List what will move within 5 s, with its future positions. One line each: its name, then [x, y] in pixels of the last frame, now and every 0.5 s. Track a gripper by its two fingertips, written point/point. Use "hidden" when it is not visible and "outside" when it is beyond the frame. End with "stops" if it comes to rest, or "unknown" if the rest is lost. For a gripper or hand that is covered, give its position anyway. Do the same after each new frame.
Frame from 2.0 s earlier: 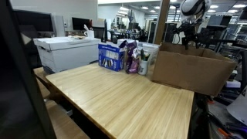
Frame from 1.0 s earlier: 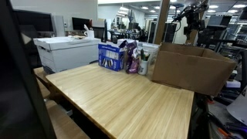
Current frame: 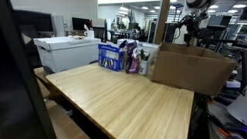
red instant noodle bowl: hidden hidden hidden hidden hidden hidden hidden hidden [197, 61] [198, 51] [196, 40]
gripper: [198, 45]/[189, 47] [200, 53]/[191, 54] [201, 56]/[193, 58] [200, 59]/[192, 60] [201, 62]/[194, 62] [202, 63]/[195, 63] [202, 65]/[195, 65] [201, 65]/[196, 65] [201, 60]/[196, 61] [204, 49]/[198, 50] [204, 37]/[196, 38]

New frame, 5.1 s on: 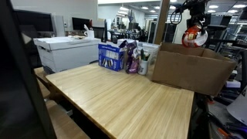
red instant noodle bowl: [195, 37] [185, 28] [175, 24] [164, 19] [158, 20] [151, 23] [145, 28] [140, 35] [137, 43] [138, 51] [144, 57]
gripper: [202, 35]/[194, 35] [194, 26]/[185, 26] [183, 22]/[173, 21] [173, 19]/[163, 16] [166, 20]/[156, 16] [159, 24]/[150, 20] [151, 28]/[143, 22] [147, 34]/[139, 27] [144, 43]/[137, 37] [142, 52]/[138, 47] [143, 59]/[144, 55]

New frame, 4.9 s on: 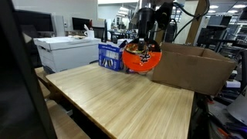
red instant noodle bowl: [142, 55] [150, 62] [151, 63] [149, 60] [151, 66] [152, 73] [148, 79] [145, 85] [144, 87] stops
gripper: [143, 57]/[142, 53] [146, 64]/[150, 60] [142, 63]/[148, 59] [140, 59]/[147, 55] [141, 66]/[149, 62] [142, 72]/[149, 69] [141, 75]/[150, 73] [133, 69]/[140, 67] [127, 51]/[129, 50] [131, 41]/[130, 41] [139, 39]/[134, 40]

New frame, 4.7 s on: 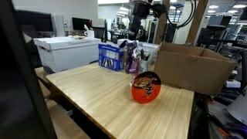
gripper: [133, 40]/[131, 41] [143, 39]/[137, 40] [157, 34]/[149, 37] [157, 35]/[150, 37] [151, 37]/[145, 40] [150, 43]/[148, 47] [149, 50]/[151, 54] [149, 57]/[152, 63] [146, 63]/[149, 67] [144, 64]/[146, 65] [146, 64]/[146, 64]

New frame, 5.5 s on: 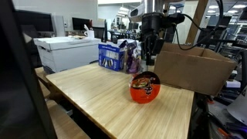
red instant noodle bowl: [145, 87] [145, 87] [145, 87] [144, 87] [143, 87] [141, 85] [138, 84] [137, 82] stops
gripper: [150, 65]/[150, 66] [151, 68]/[151, 68] [152, 71]/[152, 71] [151, 71]/[151, 71] [148, 70]/[148, 70] [143, 68]/[144, 68] [139, 66]/[140, 66] [136, 59]/[136, 59] [134, 46]/[134, 47] [140, 32]/[134, 32] [156, 22]/[148, 24]

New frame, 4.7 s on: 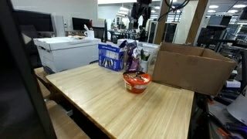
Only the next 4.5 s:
gripper: [144, 27]/[136, 27] [164, 20]/[157, 22] [186, 18]/[180, 18] [196, 17]/[188, 17] stops

